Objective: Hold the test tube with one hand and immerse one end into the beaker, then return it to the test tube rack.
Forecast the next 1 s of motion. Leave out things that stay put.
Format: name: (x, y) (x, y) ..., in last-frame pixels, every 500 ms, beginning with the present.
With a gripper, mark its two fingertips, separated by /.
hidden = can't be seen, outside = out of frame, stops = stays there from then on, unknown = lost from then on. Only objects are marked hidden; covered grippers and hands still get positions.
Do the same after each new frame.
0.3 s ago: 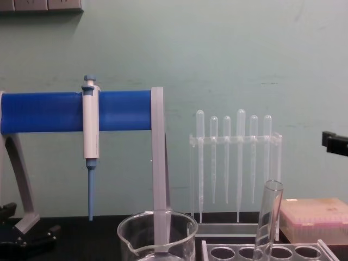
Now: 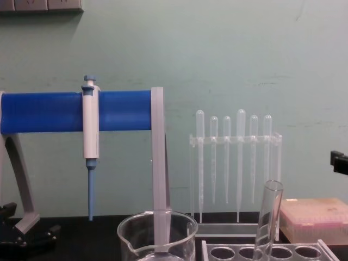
robot's right gripper: (334, 159)/outside (327, 169)/outside (328, 168)/outside

